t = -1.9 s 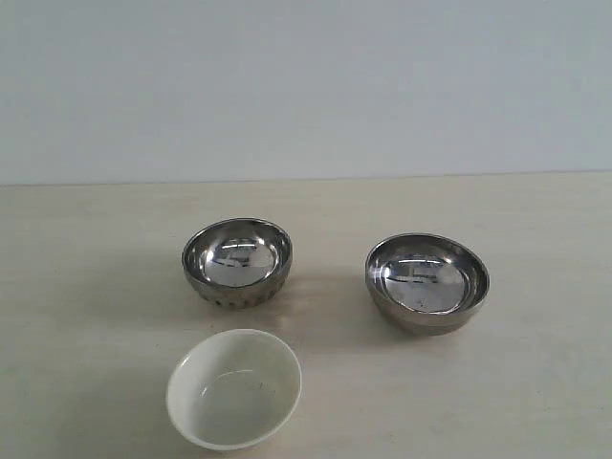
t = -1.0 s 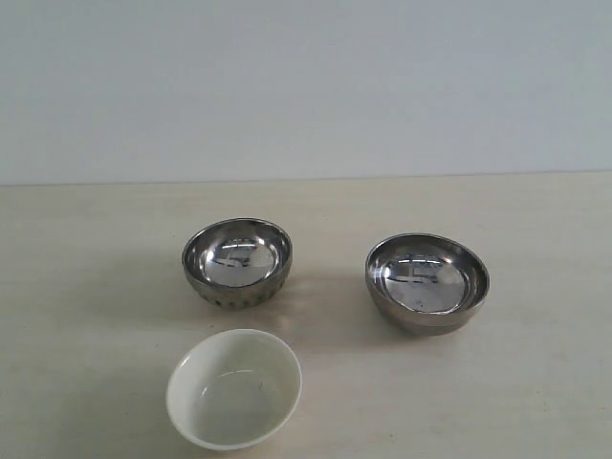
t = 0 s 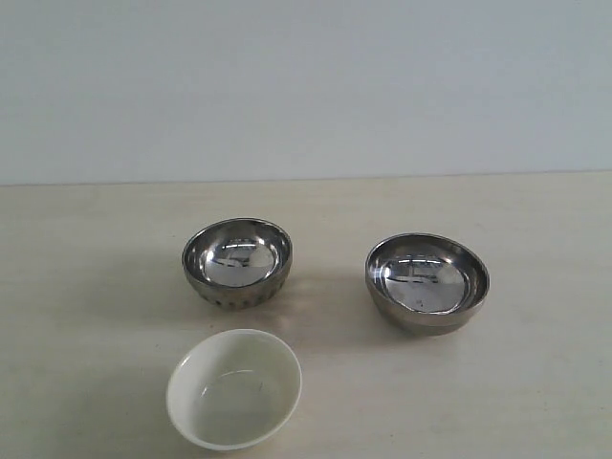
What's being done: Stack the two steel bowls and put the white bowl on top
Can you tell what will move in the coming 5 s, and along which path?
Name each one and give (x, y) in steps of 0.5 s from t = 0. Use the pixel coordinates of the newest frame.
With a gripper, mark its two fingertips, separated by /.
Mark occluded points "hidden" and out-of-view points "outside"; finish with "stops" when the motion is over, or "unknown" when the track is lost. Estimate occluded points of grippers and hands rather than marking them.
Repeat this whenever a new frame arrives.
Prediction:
smooth steel bowl: (427, 284) (427, 284) (416, 284) (386, 284) (357, 284) (353, 295) (353, 303) (351, 303) (352, 305) stops
robot's right gripper: outside (536, 187)/outside (467, 265)/(542, 276) (451, 289)/(484, 293) (412, 273)/(415, 274) (396, 283)/(399, 283) (393, 287)/(396, 288) (393, 293)/(395, 293) (393, 295)/(396, 295) (392, 297)/(398, 298) (369, 267)/(409, 270)

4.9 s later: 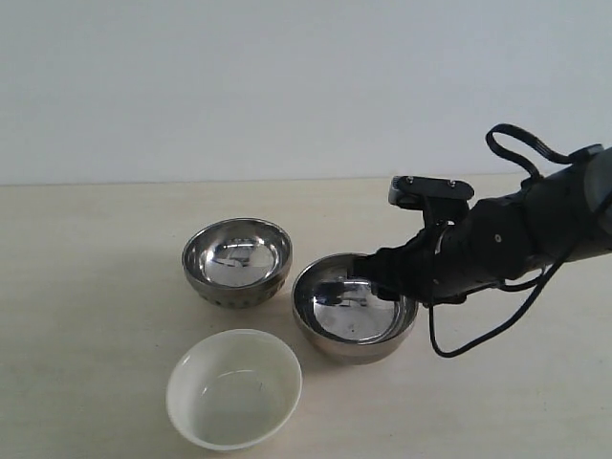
dimpled steel bowl: (237, 263) (237, 263) (235, 263) (230, 265) (244, 233) (279, 209) (347, 271) (348, 286) (347, 296) stops
robot's right gripper: (373, 287)/(413, 290) (315, 175)/(357, 177) (258, 234)/(297, 231) (258, 252)/(284, 249) (267, 234)/(269, 234) (330, 184)/(331, 184) (392, 246)/(394, 246) (393, 262)/(394, 262) (390, 272)/(391, 271) (371, 263)/(407, 258) (395, 239)/(396, 239)

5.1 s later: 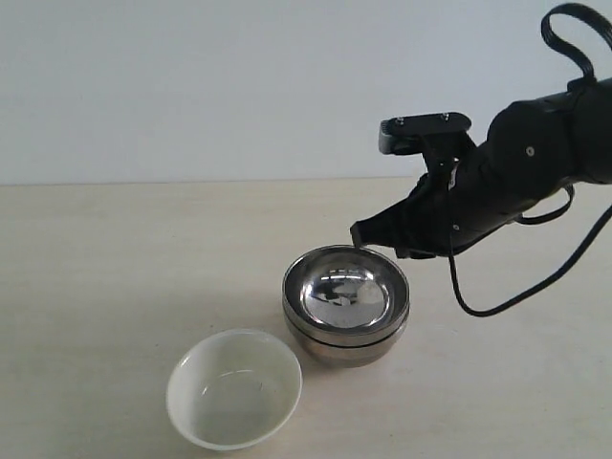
white bowl: (234, 389) (234, 389) (234, 389) (234, 389) (234, 389) (237, 407) (222, 343) (301, 258) (328, 260) (341, 280) (349, 290)
robot's right gripper: (399, 250)/(399, 250) (406, 280)/(407, 280) (382, 254)/(382, 254) (307, 333)/(329, 321) (262, 416)/(320, 392) (283, 397)/(285, 396) (271, 316)/(272, 316) (359, 223)/(360, 223) (365, 251)/(366, 251) (389, 257)/(389, 257) (388, 273)/(388, 273)

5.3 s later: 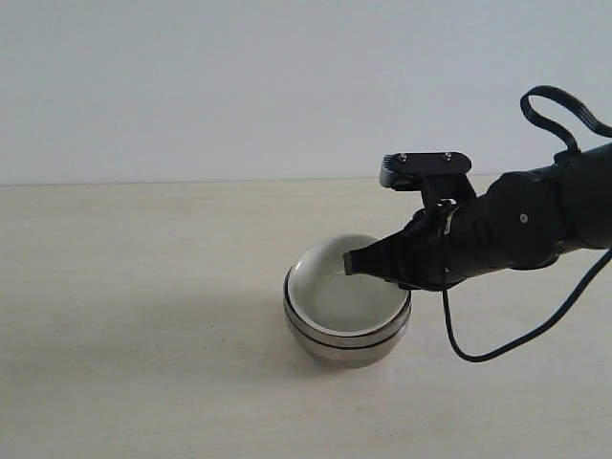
white bowl: (349, 288) (355, 294) stops
robot's right gripper: (387, 272)/(388, 272) (368, 272)/(405, 269) (386, 249)/(407, 247) (411, 289)/(411, 289) (405, 294)/(406, 294) (339, 247)/(339, 246) (308, 259)/(308, 259) (306, 271)/(306, 271) (304, 264)/(304, 264) (323, 199)/(323, 199) (404, 88)/(404, 88)

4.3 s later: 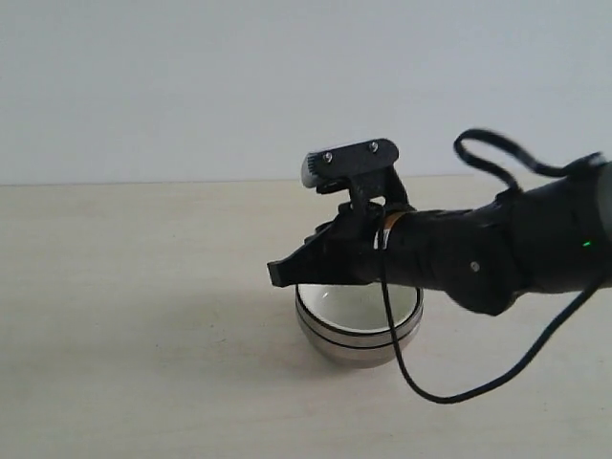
robot's right gripper: (309, 244)/(309, 244) (361, 138)/(361, 138) (383, 134)/(383, 134) (289, 254)/(289, 254) (287, 281)/(287, 281) (314, 285)/(314, 285) (278, 287)/(279, 287) (297, 294)/(297, 294) (298, 281)/(298, 281) (313, 216)/(313, 216) (460, 96)/(461, 96)

